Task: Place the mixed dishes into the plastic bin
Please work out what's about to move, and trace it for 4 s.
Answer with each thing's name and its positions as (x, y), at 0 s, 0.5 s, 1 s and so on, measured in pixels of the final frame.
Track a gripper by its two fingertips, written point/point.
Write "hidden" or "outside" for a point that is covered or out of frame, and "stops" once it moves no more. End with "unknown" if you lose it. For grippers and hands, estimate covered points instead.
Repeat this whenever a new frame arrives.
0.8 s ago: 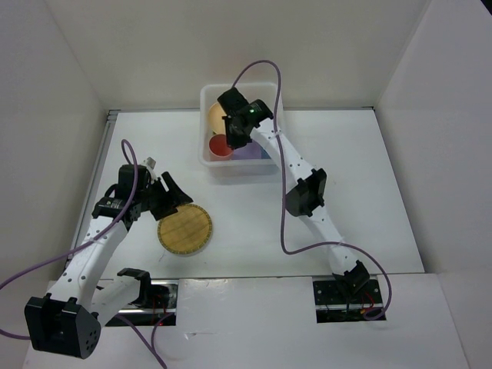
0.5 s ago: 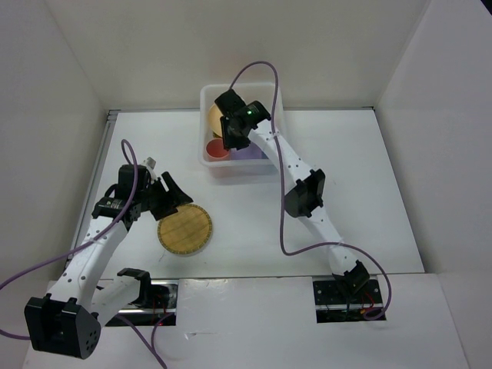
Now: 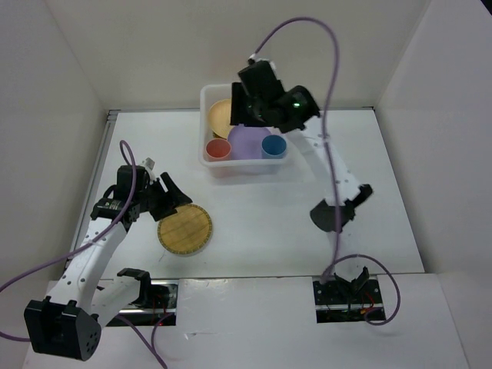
round woven bamboo plate: (184, 229) (184, 229) (184, 229) (184, 229) (184, 229) (183, 227) (192, 210) (258, 94) (243, 103)
robot's left gripper: (177, 209)/(190, 200) (176, 209)/(190, 200) (177, 209)/(190, 200) (176, 206)/(190, 197) (176, 206)/(190, 197) (176, 207)/(190, 198) (175, 188)/(187, 179) (180, 168)/(190, 161) (180, 169)/(189, 163)
robot's right gripper: (234, 119)/(254, 120) (263, 197)/(282, 197) (238, 221)/(250, 225) (213, 230)/(223, 235) (202, 231)/(207, 235) (199, 232)/(199, 233) (212, 213)/(212, 213) (273, 107)/(273, 107) (256, 107)/(256, 107)

